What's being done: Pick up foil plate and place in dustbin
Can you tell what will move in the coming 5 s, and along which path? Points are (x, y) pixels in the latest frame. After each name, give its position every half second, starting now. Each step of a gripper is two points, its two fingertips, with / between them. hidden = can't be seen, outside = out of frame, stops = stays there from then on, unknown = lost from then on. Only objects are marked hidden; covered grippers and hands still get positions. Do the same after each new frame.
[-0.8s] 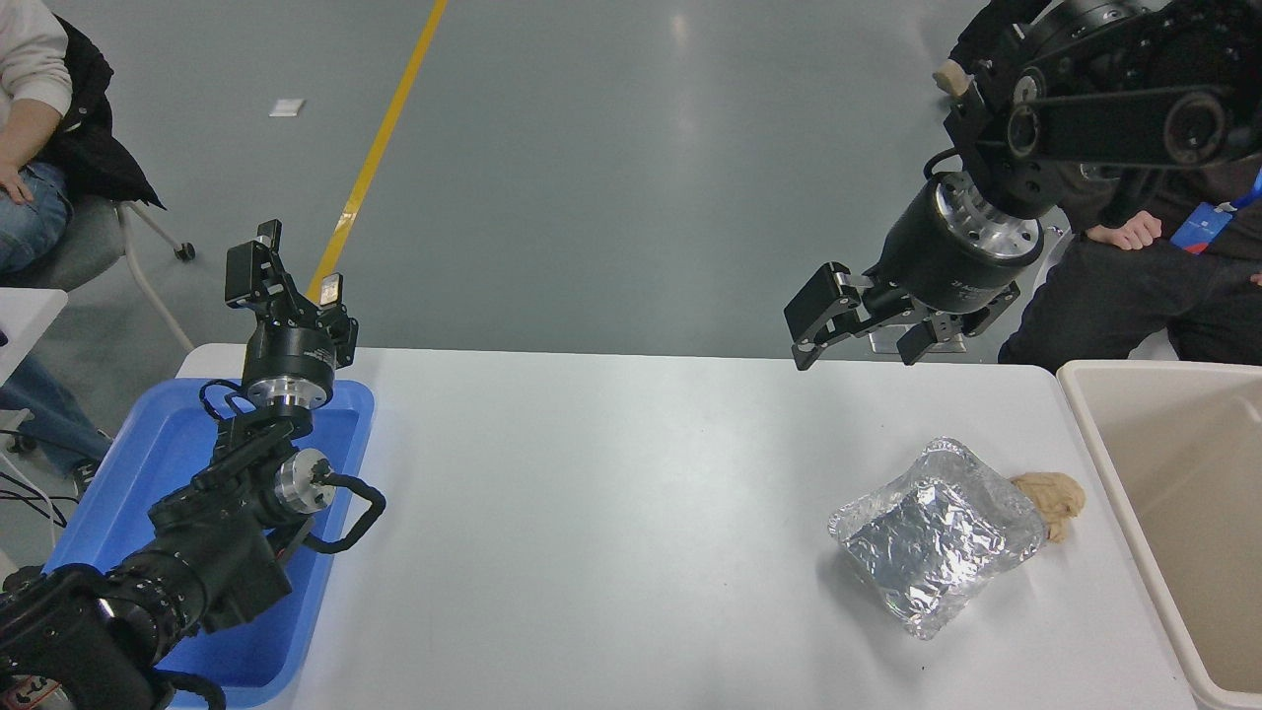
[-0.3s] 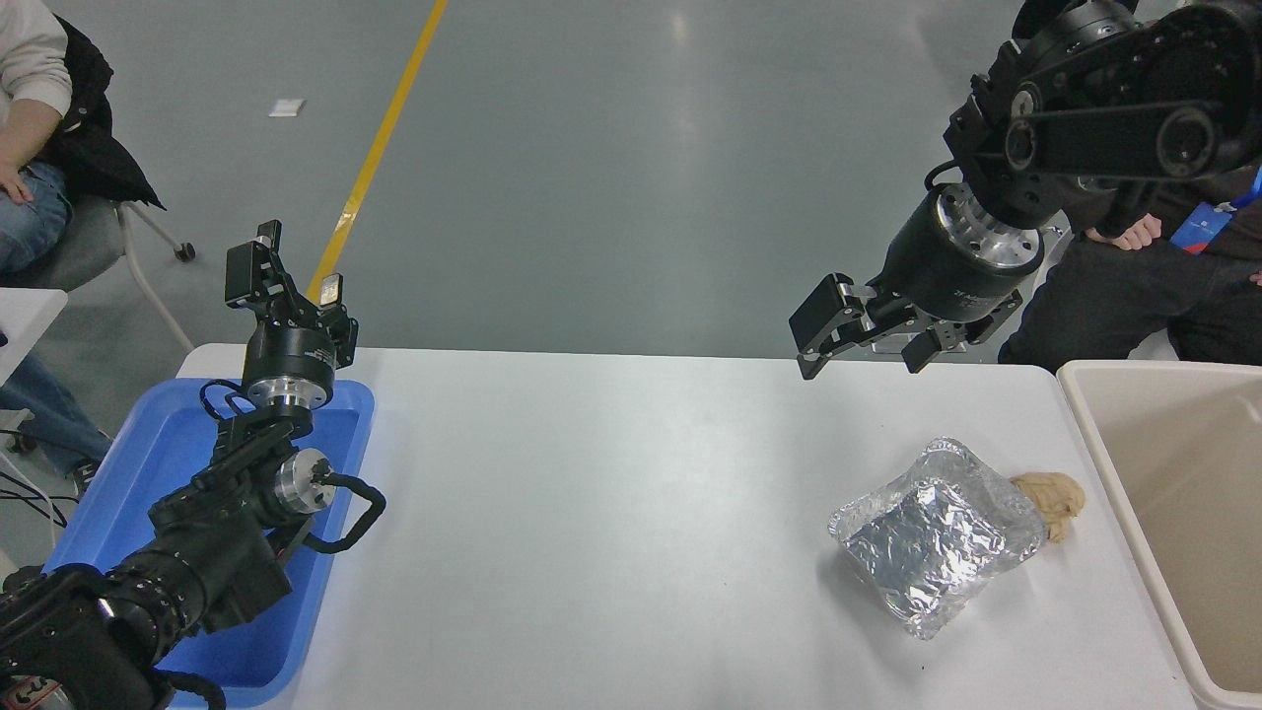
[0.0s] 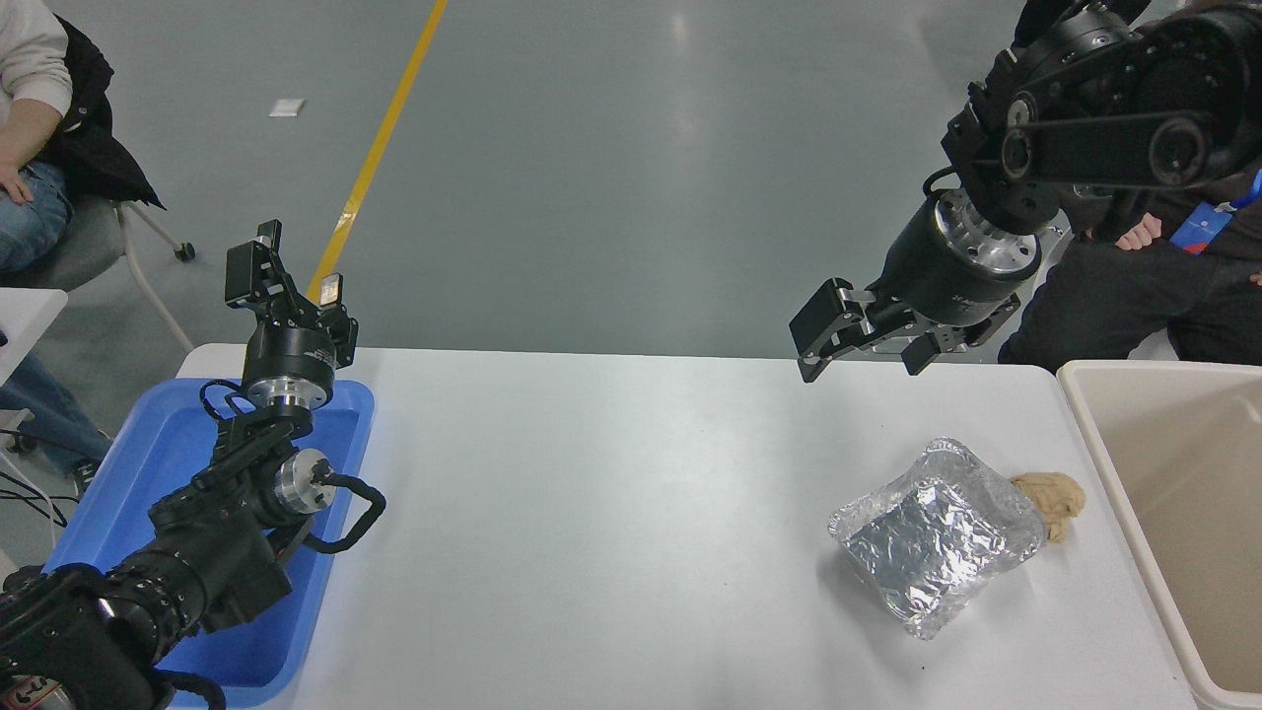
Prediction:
silver foil plate: (937, 536) (937, 536) (937, 536) (937, 536) (937, 536) (937, 536) (937, 536) (937, 536) (932, 550) (942, 535) (977, 466)
robot's right gripper: (815, 369)/(910, 363) (860, 395)/(952, 394) (910, 441)/(997, 448) (939, 481)/(1023, 494) (946, 490)/(1031, 504) (955, 501)/(1039, 516) (979, 538)/(1062, 557) (978, 575)/(1021, 587) (980, 570)/(980, 570) (1000, 533)/(1000, 533) (1039, 428)/(1039, 428)

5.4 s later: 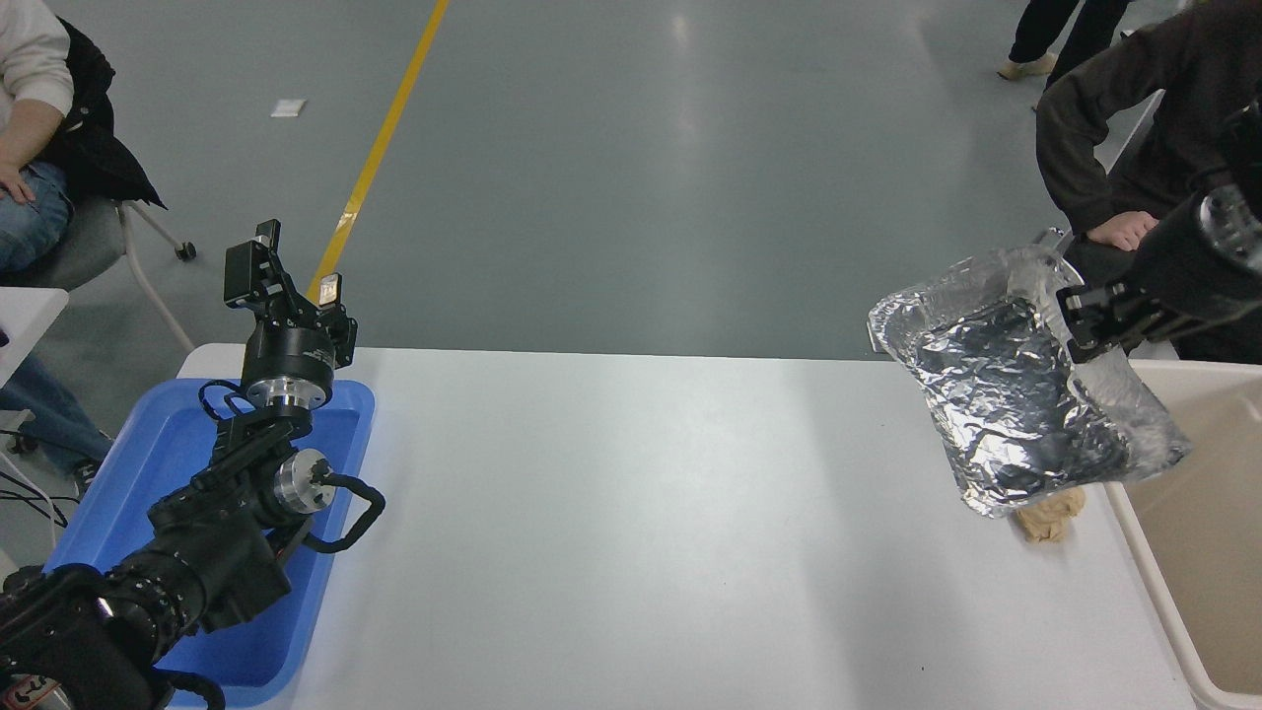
silver foil plate: (1023, 379) (1051, 367) (1156, 372) (1256, 386) (1260, 446) (1234, 489) hidden hidden hidden hidden hidden
robot's right gripper: (1081, 352)/(1081, 352) (1115, 324)/(1115, 324) (1260, 303)/(1260, 303) outside outside outside (1237, 462)/outside (1109, 368)/(1202, 367) (987, 392)/(1068, 384) (888, 456)/(969, 450) (880, 423)/(968, 428)

